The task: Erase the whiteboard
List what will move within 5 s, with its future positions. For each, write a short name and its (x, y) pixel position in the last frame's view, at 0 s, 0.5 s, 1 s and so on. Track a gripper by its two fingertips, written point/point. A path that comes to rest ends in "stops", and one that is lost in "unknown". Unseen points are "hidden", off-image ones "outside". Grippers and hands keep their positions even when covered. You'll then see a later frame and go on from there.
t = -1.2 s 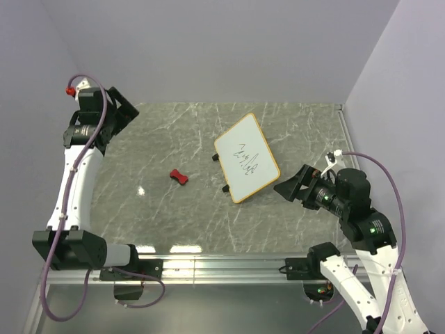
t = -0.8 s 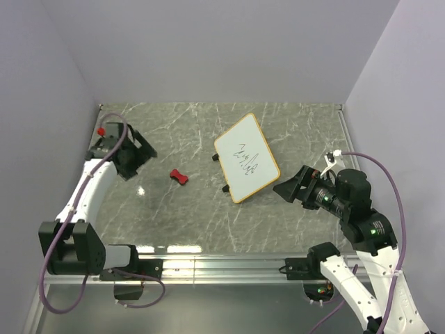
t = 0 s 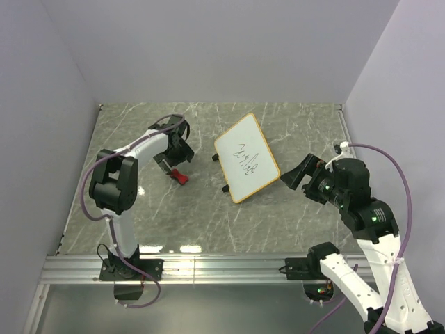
red bone-shaped eraser: (179, 177) (179, 176) (182, 173) (203, 156) (243, 139) (245, 151) (252, 155) (252, 162) (243, 165) (249, 163) (241, 158)
robot's left gripper: (172, 174)/(188, 162) (175, 182)/(186, 173) (180, 179)/(185, 174) (200, 155)/(205, 152) (245, 140)/(250, 138) (242, 155)/(246, 154) (249, 155)/(253, 154) (248, 166)/(253, 165) (235, 166)/(239, 165) (252, 163)/(257, 162) (235, 158)/(240, 157)
robot's right gripper: (282, 176)/(301, 186) (279, 177)/(300, 184) (281, 178)/(302, 183) (264, 155)/(284, 162) (259, 133)/(279, 141) (258, 139)/(268, 143) (257, 144)/(260, 145) stops

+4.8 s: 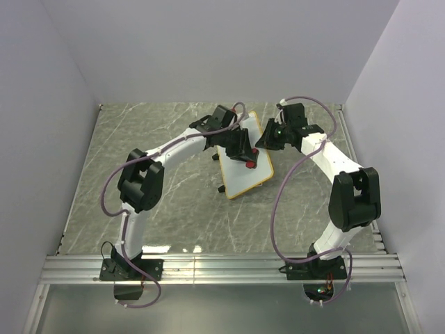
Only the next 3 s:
red bone-shaped eraser: (252, 158) (223, 157) (241, 150) (235, 144) (220, 143) (177, 148) (164, 175)
robot's left gripper: (250, 161)/(254, 160) (220, 161)/(224, 160) (239, 153)/(244, 152) (239, 147)/(243, 146) (218, 148)/(222, 146) (173, 147)/(178, 145) (154, 190)/(174, 182)
robot's right gripper: (257, 146)/(259, 146) (256, 146)/(258, 146) (255, 146)/(257, 146) (256, 146)/(258, 147) (254, 146)/(256, 146) (245, 153)/(264, 158) (265, 139)/(287, 143)

